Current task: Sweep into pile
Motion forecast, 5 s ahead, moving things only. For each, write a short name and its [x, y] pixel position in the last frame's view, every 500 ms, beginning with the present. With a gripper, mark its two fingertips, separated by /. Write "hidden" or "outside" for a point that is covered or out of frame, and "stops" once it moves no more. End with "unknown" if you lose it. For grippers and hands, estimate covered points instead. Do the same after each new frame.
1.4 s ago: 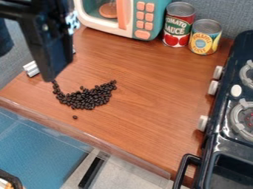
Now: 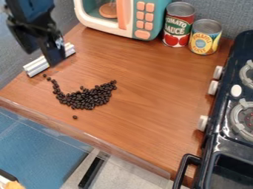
silver metal bar: [50, 60] [50, 60] [50, 60] [50, 60] [50, 60] [50, 60] [50, 60] [51, 63] [52, 68] [53, 73] [56, 78]
black robot gripper: [30, 52]/[57, 64] [31, 50]/[55, 61] [33, 47]/[54, 58] [34, 45]/[53, 55] [37, 48]/[56, 59] [40, 53]/[55, 63] [42, 57]/[52, 64] [44, 60]/[53, 67] [45, 66]/[54, 72] [46, 71]/[55, 77] [48, 76]/[59, 83]

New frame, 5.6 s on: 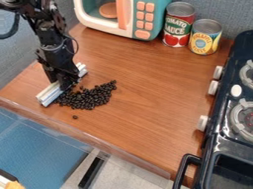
silver metal bar: [62, 84] [65, 87] [67, 89] [71, 89] [76, 89] [80, 88] [83, 86] [95, 86] [98, 73] [87, 45] [71, 53]
dark coffee beans: [87, 97] [88, 98] [89, 98] [92, 99] [96, 100] [99, 100] [101, 100] [110, 100] [114, 99] stops
black robot gripper: [54, 82]/[65, 89] [57, 85]/[69, 90] [60, 87]/[72, 91] [64, 88]/[77, 91] [69, 89]/[83, 90] [74, 90]/[88, 89] [77, 88]/[91, 88] [89, 89]/[103, 88] [91, 76]/[105, 75] [80, 49]/[95, 48] [64, 55]/[79, 55]

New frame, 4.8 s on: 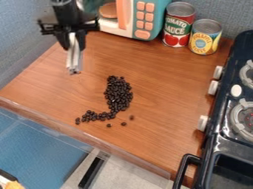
silver metal bar: [74, 47] [68, 61] [63, 76] [59, 89] [57, 92] [59, 95] [60, 98] [62, 98] [63, 98] [66, 97] [72, 98]
black robot gripper: [67, 49]/[82, 49] [61, 63]/[75, 64] [56, 77]/[70, 78] [52, 88]/[67, 90] [50, 92]/[65, 93] [52, 95]/[67, 95] [53, 98]/[68, 98] [55, 99]/[70, 99] [56, 99]/[71, 99] [58, 100]/[73, 99] [65, 101]/[80, 99]

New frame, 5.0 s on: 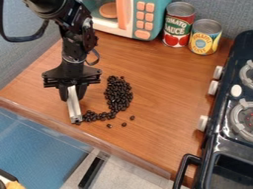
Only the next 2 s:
silver metal bar: [72, 98] [81, 98] [91, 97] [100, 93] [104, 92]
dark coffee beans: [114, 99] [115, 99] [116, 99] [119, 99] [121, 99]
black robot gripper: [65, 101]/[80, 99] [74, 101]/[89, 99] [83, 100]/[98, 97] [92, 96]/[107, 93] [97, 95]/[111, 92]

